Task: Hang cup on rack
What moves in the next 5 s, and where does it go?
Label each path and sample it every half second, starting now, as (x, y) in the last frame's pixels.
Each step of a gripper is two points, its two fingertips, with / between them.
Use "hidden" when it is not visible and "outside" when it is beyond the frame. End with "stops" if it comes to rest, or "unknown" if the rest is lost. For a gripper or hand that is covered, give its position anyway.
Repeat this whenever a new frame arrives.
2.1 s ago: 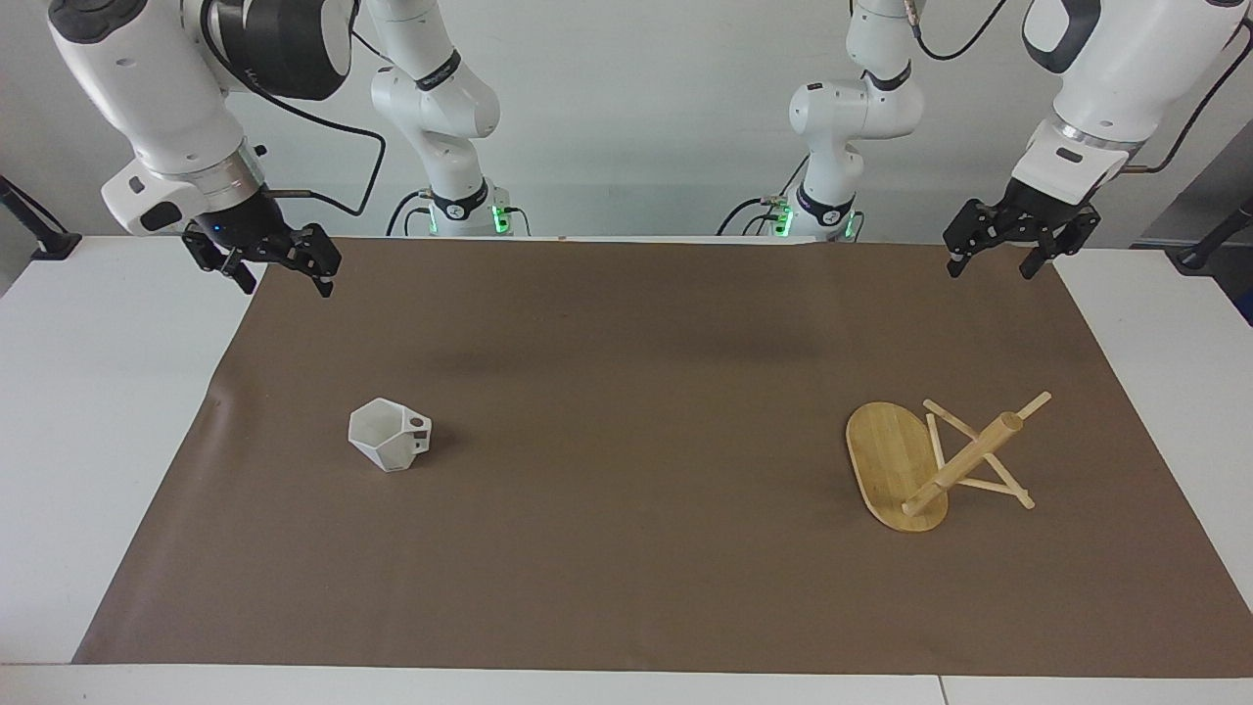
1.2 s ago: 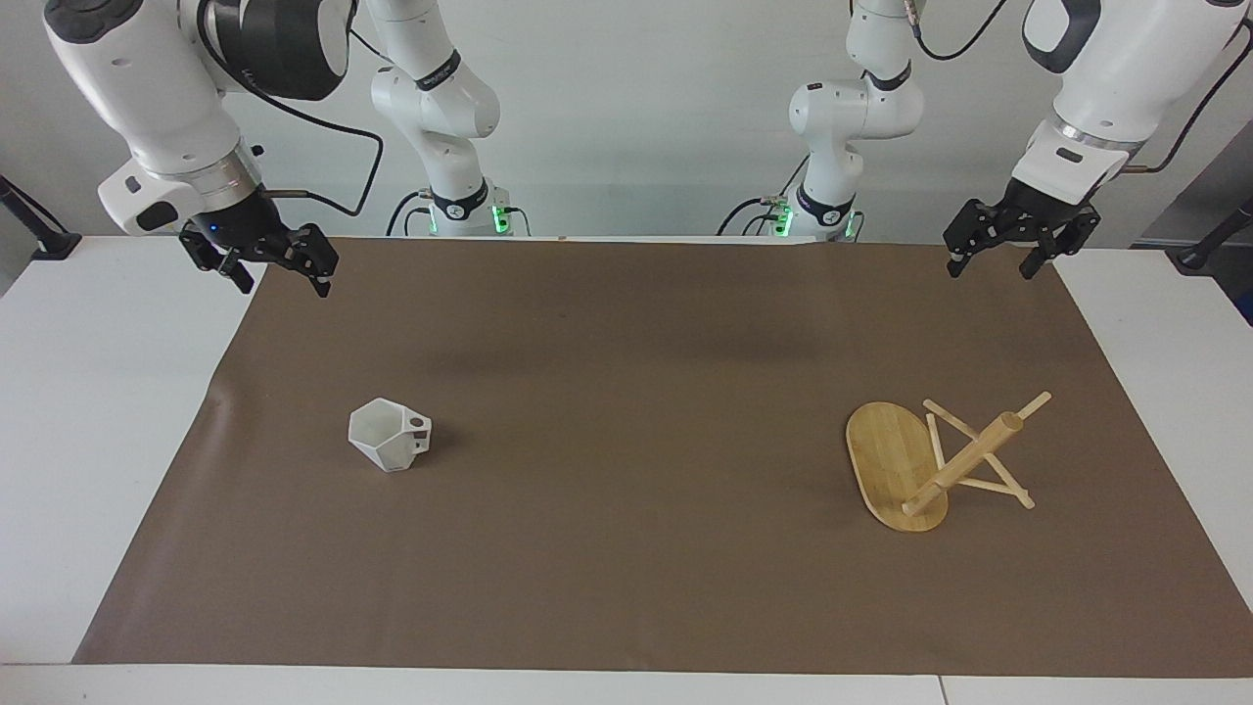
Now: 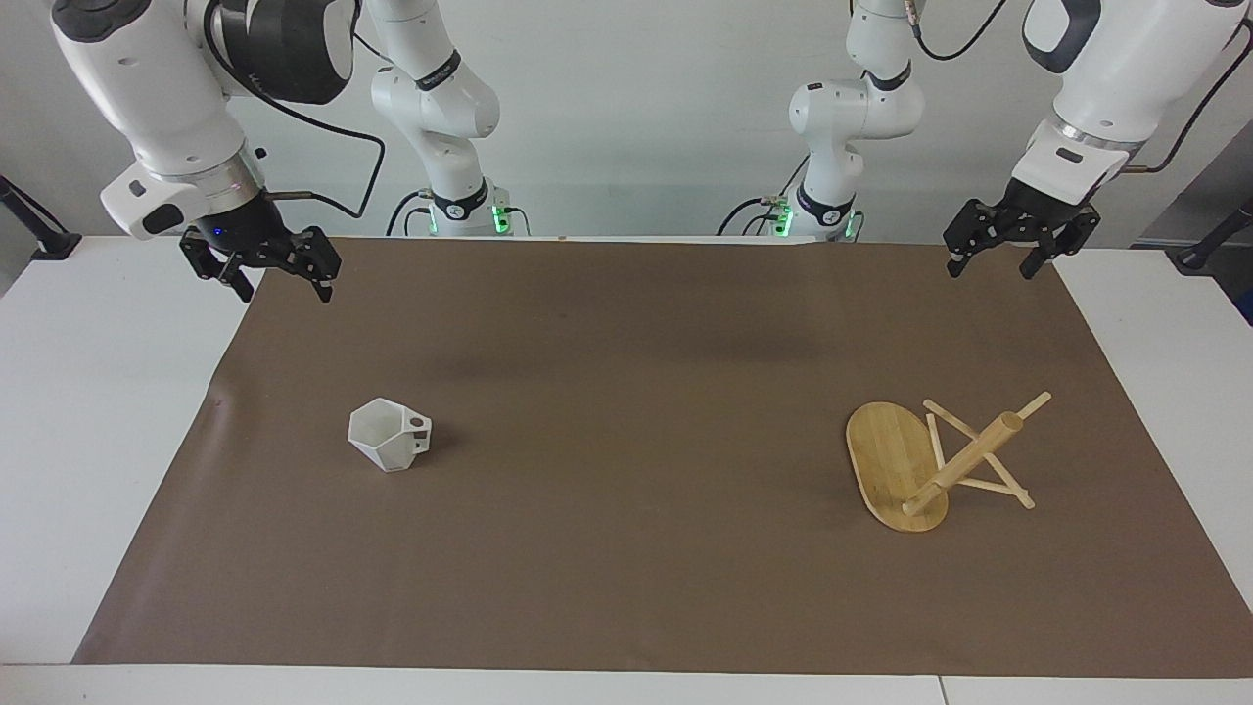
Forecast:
robot's right gripper: (258, 300)/(330, 300) (264, 317)/(335, 316) (286, 352)/(353, 352) (291, 403)/(354, 403) (308, 422)/(367, 422) (321, 426)/(378, 426) (325, 424)/(382, 424) (337, 426)/(376, 426) (348, 427)/(366, 427) (354, 427)/(359, 427) (349, 428)/(353, 428)

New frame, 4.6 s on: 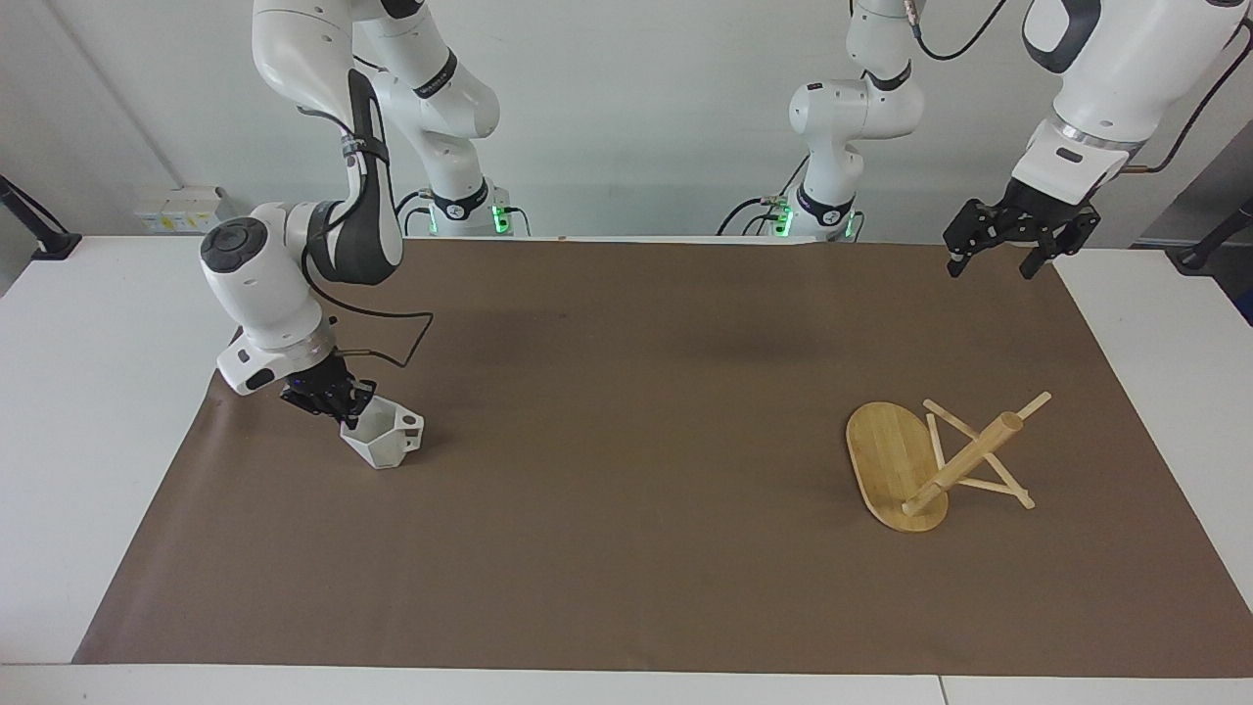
white hexagonal cup: (384, 433) (377, 433) (370, 432) (387, 401) (380, 384) (365, 359) (356, 352) (396, 337) (468, 318) (590, 293) (684, 270)
robot's left gripper: (958, 270)/(1026, 270) (958, 270)/(1026, 270) (957, 270)/(1025, 270) (947, 275)/(1012, 271) (905, 274)/(951, 260) (867, 271)/(897, 246) (852, 270)/(860, 234) (845, 284)/(831, 241) (829, 304)/(808, 257) (817, 332)/(791, 280) (812, 346)/(784, 291)
robot's right gripper: (354, 427)/(358, 427) (346, 427)/(351, 427) (340, 416)/(344, 416) (358, 392)/(362, 392) (346, 367)/(351, 367) (333, 350)/(338, 350) (310, 346)/(315, 346) (359, 335)/(364, 335) (446, 318)/(450, 316) (569, 294)/(574, 292) (640, 273)/(645, 271)

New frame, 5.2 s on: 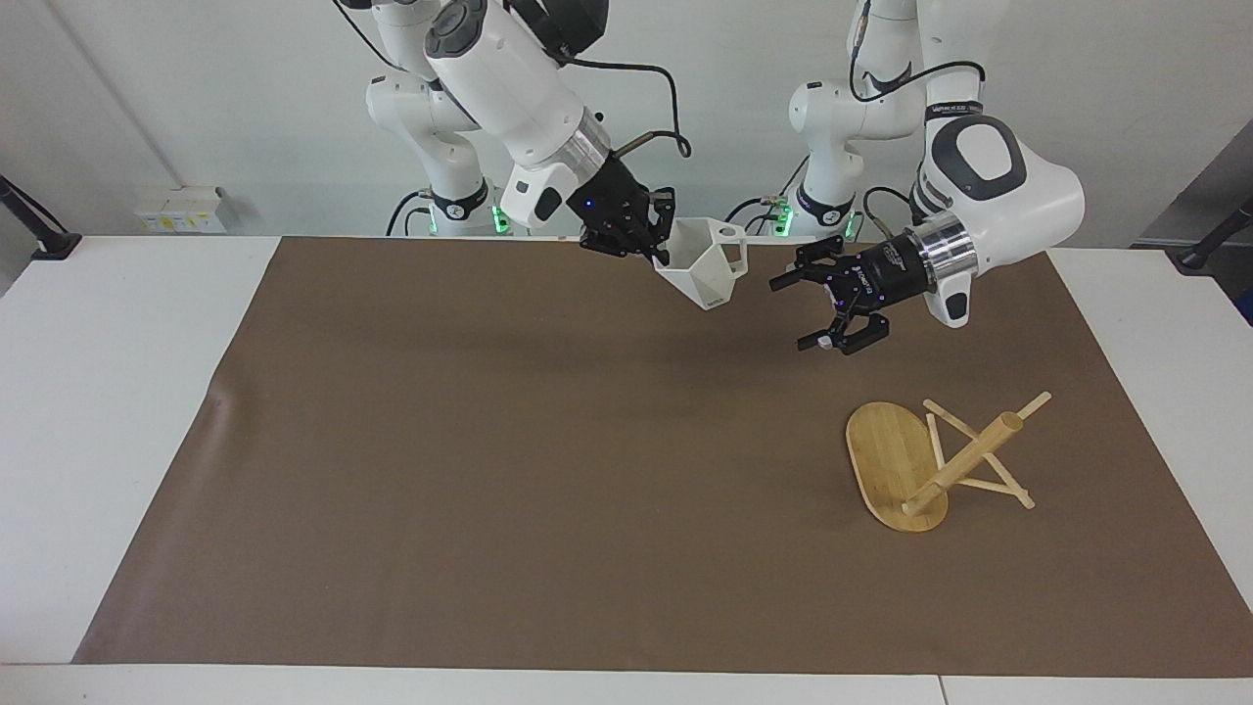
white hexagonal cup: (701, 262) (723, 257) (728, 253) (728, 254) (728, 255) (728, 255) (728, 255) (729, 254) (730, 249) (741, 269) (770, 310)
robot's left gripper: (802, 345)/(776, 290) (776, 333)/(756, 278) (793, 322)/(782, 267) (787, 315)/(779, 261) (783, 310)/(773, 255) (752, 307)/(745, 253) (740, 302)/(734, 249) (736, 293)/(732, 254) (739, 291)/(735, 252) (752, 300)/(745, 259) (792, 339)/(775, 299)
robot's right gripper: (660, 264)/(664, 262) (686, 258)/(690, 256) (689, 256)/(693, 254) (688, 257)/(693, 255) (688, 257)/(692, 255) (688, 257)/(692, 255) (688, 257)/(692, 255) (689, 254)/(693, 252) (686, 254)/(696, 250) (660, 258)/(714, 237) (656, 259)/(715, 235)

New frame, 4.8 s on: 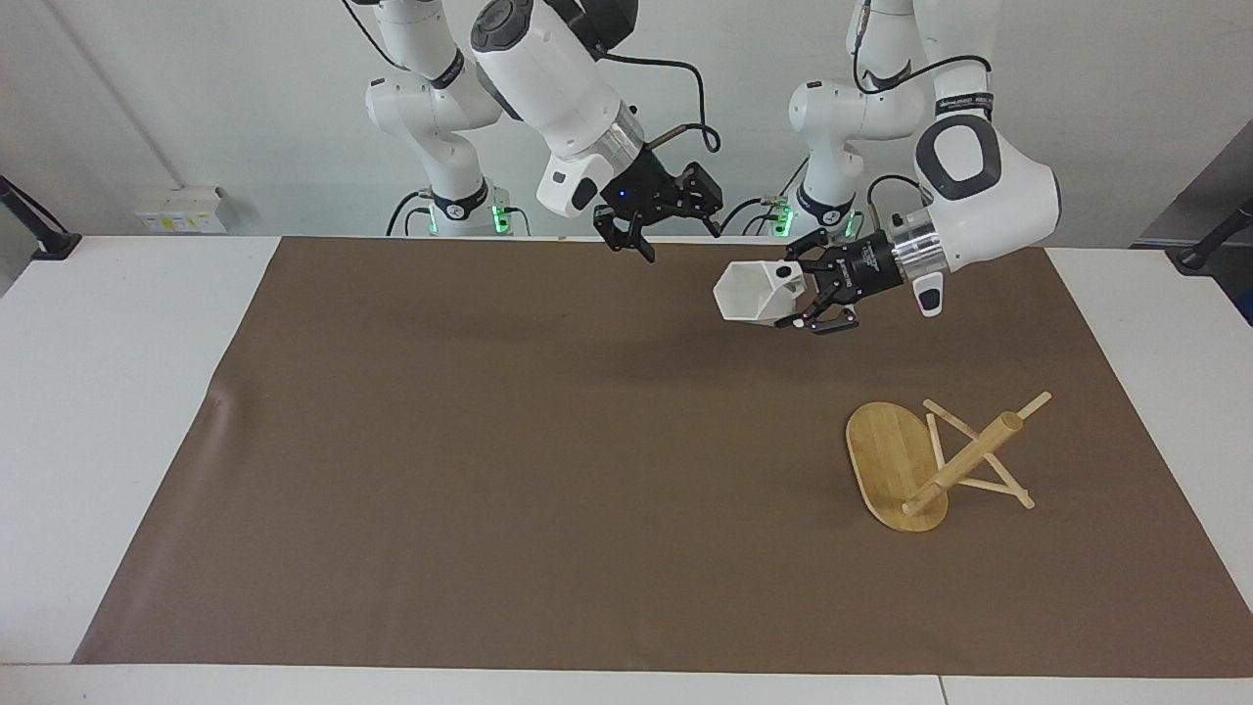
white hexagonal cup: (758, 292) (792, 343) (826, 372) (848, 378) (878, 389) (892, 398) (894, 409) (898, 416) stops
robot's left gripper: (779, 323)/(766, 281) (815, 360)/(791, 323) (848, 379)/(816, 346) (878, 386)/(843, 356) (902, 393)/(862, 365) (905, 400)/(864, 374) (911, 409)/(868, 384) (918, 417)/(875, 394) (923, 421)/(880, 399) (921, 421)/(878, 400) (906, 416)/(867, 394)
robot's right gripper: (657, 258)/(716, 235) (645, 266)/(705, 241) (586, 303)/(646, 273) (481, 345)/(545, 316) (383, 367)/(450, 337) (299, 369)/(371, 340) (237, 352)/(314, 335) (229, 339)/(304, 336) (233, 330)/(304, 331) (239, 316)/(309, 319) (235, 312)/(307, 314)

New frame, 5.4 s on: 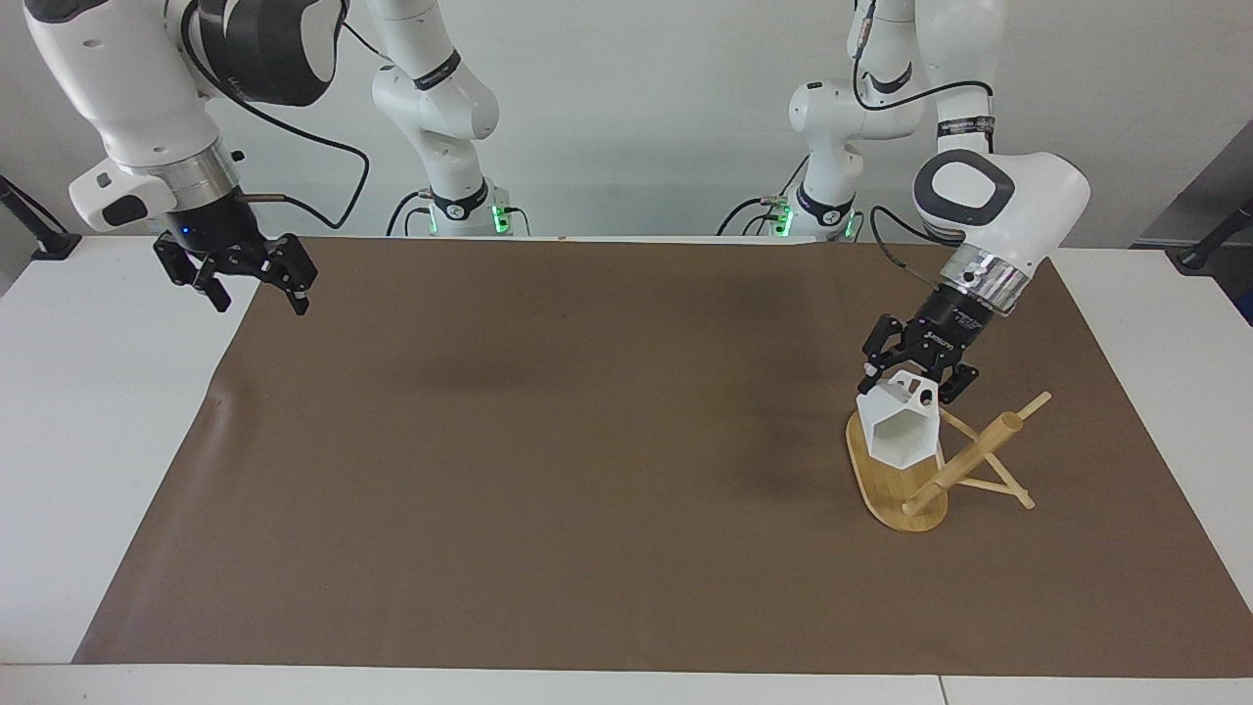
white hexagonal cup: (899, 421) (913, 427) (922, 438) (929, 450) stops
robot's left gripper: (919, 415)/(880, 392) (921, 418)/(883, 396) (929, 424)/(891, 405) (939, 419)/(885, 390) (977, 378)/(918, 345) (1023, 353)/(973, 311) (1043, 337)/(1022, 297) (1051, 306)/(1077, 277) (1031, 283)/(1085, 268) (994, 259)/(1058, 252) (977, 246)/(1044, 242)

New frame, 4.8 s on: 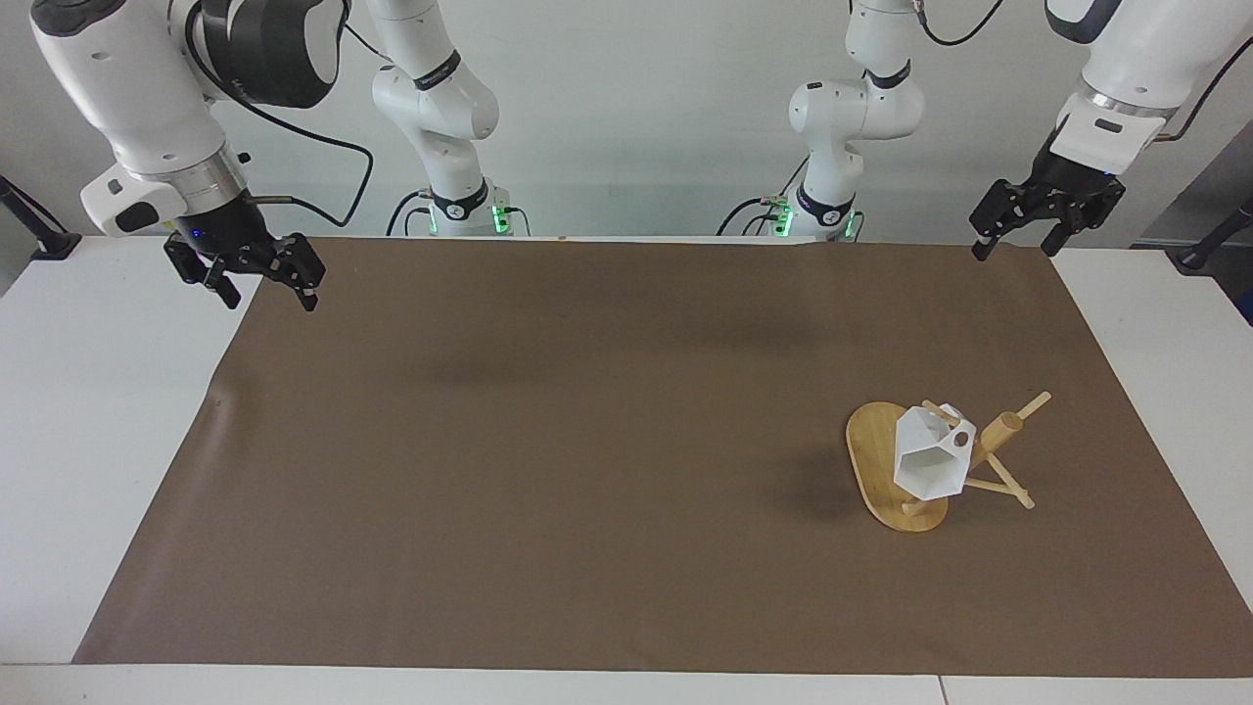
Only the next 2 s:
robot's left gripper: (975, 249)/(1042, 244) (970, 246)/(1037, 242) (933, 248)/(1000, 246) stops

